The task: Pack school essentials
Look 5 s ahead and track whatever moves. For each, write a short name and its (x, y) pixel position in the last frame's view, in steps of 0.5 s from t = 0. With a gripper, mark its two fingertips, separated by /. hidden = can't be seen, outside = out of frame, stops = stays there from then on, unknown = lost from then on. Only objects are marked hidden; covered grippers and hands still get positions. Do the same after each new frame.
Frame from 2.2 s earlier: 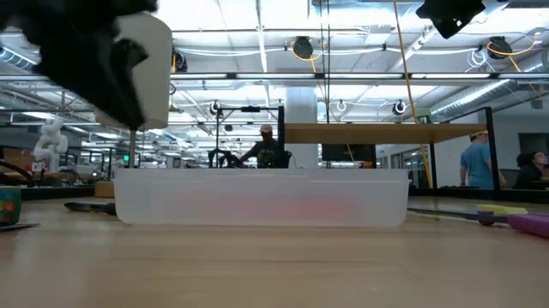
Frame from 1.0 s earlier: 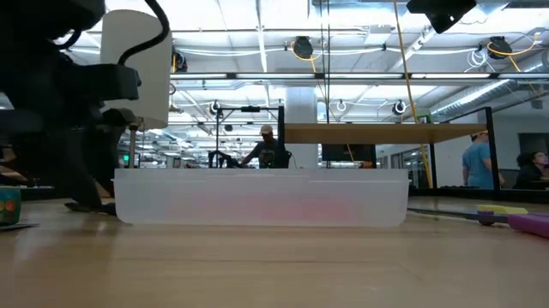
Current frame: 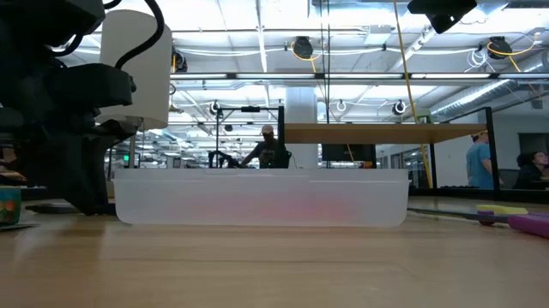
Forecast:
black paintbrush: (88, 209) (85, 206) (82, 195) (87, 153) (122, 74) (156, 44) (194, 54) (211, 63) stops
left gripper: (91, 215)/(105, 211) (86, 212)/(99, 208) (82, 201)/(93, 198) (91, 156)/(101, 152) (127, 77)/(136, 73) (159, 51)/(168, 46) (199, 60)/(206, 55) (217, 69)/(223, 64) stops
right gripper: (437, 33)/(443, 32) (437, 33)/(443, 32) (437, 33)/(443, 32) (434, 30)/(439, 28) (398, 20)/(405, 18) (358, 13)/(365, 11) (288, 31)/(283, 20) (258, 45)/(247, 31) (260, 50)/(250, 37) (259, 51)/(251, 38) (260, 54)/(254, 42)

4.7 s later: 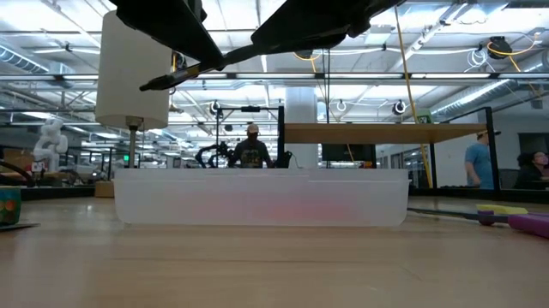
black paintbrush: (213, 64) (214, 67) (215, 70) (219, 79) (233, 115) (248, 151) (244, 170) (232, 204) (232, 210) stops
left gripper: (219, 70)/(225, 65) (220, 68)/(227, 62) (222, 65)/(228, 60) (223, 63)/(230, 57) (224, 63)/(231, 57) (225, 63)/(231, 57) (230, 65)/(236, 59) (231, 62)/(237, 56) (230, 63)/(236, 57) (202, 60)/(208, 55) (139, 49)/(146, 44)
right gripper: (258, 51)/(251, 38) (262, 55)/(256, 45) (265, 59)/(261, 51) (270, 69)/(267, 63) (279, 103)/(279, 98) (289, 137)/(290, 132) (288, 152)/(288, 146) (293, 154)/(288, 148) (307, 124)/(302, 116) (367, 62)/(365, 57) (424, 31)/(429, 28)

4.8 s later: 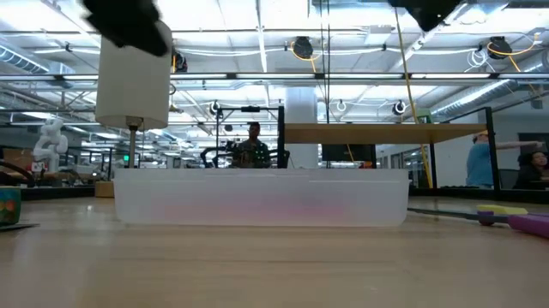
purple-handled scissors: (513, 221) (513, 221) (513, 221) (513, 221) (515, 221) (517, 221) (516, 214) (503, 163) (477, 76) (428, 39) (348, 34)
left gripper: (160, 56)/(166, 50) (108, 39)/(115, 34) (55, 23)/(63, 18) (3, 7)/(12, 2) (26, 11)/(35, 4) (49, 14)/(58, 7) (68, 17)/(76, 8) (68, 15)/(76, 8) (69, 16)/(77, 8) (73, 17)/(82, 10) (78, 19)/(86, 11)
right gripper: (424, 31)/(429, 28) outside outside outside outside outside outside outside (520, 95)/(526, 85) (449, 69)/(454, 59) (370, 65)/(376, 56)

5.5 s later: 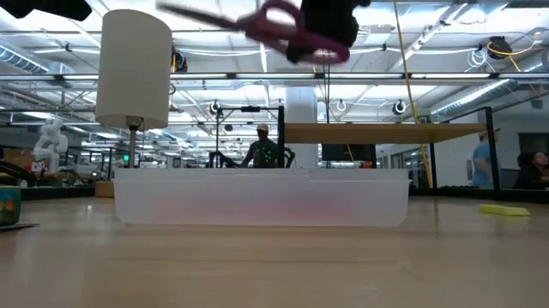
purple-handled scissors: (268, 30) (274, 102) (286, 149) (297, 173) (296, 179) (296, 188) (296, 199) (296, 205) stops
left gripper: (82, 21)/(91, 12) (79, 18)/(88, 10) (79, 17)/(87, 9) (79, 17)/(88, 9) (79, 17)/(88, 9) (80, 15)/(88, 7) (81, 12)/(89, 4) (81, 10)/(90, 3) (89, 12)/(97, 4) (103, 19)/(111, 10) (105, 20)/(112, 11)
right gripper: (292, 62)/(297, 53) (305, 123)/(309, 115) (323, 161)/(326, 154) (330, 184)/(334, 178) (326, 188)/(332, 182) (361, 159)/(362, 153) (407, 123)/(401, 118) (451, 133)/(470, 128) (487, 199)/(516, 192) (477, 215)/(512, 206) (476, 215)/(514, 206)

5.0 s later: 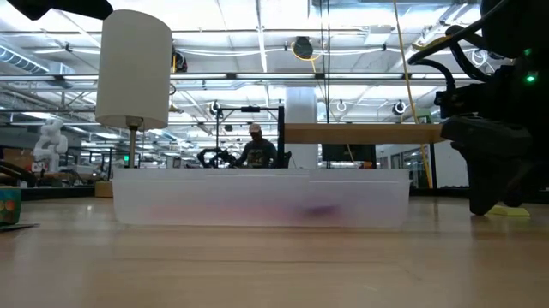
yellow eraser: (503, 210) (503, 210) (501, 211) (500, 211) (464, 176) (404, 118) (364, 94) (345, 115) (335, 140) (332, 162) hidden
left gripper: (105, 20)/(112, 11) (105, 20)/(112, 11) (105, 20)/(112, 11) (105, 20)/(112, 11) (105, 20)/(112, 11) (105, 20)/(112, 11) (105, 20)/(113, 11) (108, 21)/(116, 13) (112, 22)/(119, 13) (112, 21)/(119, 12) (24, 16)/(32, 9)
right gripper: (476, 215)/(514, 206) (478, 215)/(509, 207) (481, 215)/(501, 208) (483, 215)/(499, 209) (450, 177)/(463, 173) (393, 115)/(403, 113) (355, 90)/(363, 89) (337, 112)/(344, 110) (328, 138)/(332, 133) (326, 159)/(324, 153) (326, 152)/(323, 145)

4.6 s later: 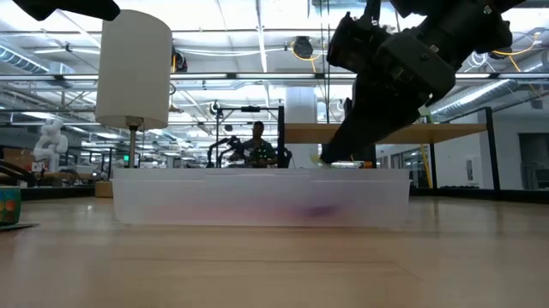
colourful crayon pack: (7, 208) (7, 208) (7, 208) (7, 208) (7, 208) (7, 208) (8, 208) (15, 206) stops
teal paper pack with white label: hidden hidden hidden hidden hidden hidden hidden (12, 236) (30, 234) (44, 233) (40, 236)
left gripper: (112, 21)/(119, 12) (2, 15)/(10, 9) outside outside outside outside outside outside outside (39, 172)/(55, 166) (23, 213)/(43, 207)
right gripper: (325, 163)/(323, 157) (327, 149)/(323, 142) (327, 94)/(323, 87) (329, 93)/(325, 86) (315, 30)/(312, 26) outside outside (32, 128)/(24, 92) (78, 192)/(59, 146) (111, 243)/(81, 186) (95, 240)/(58, 177)

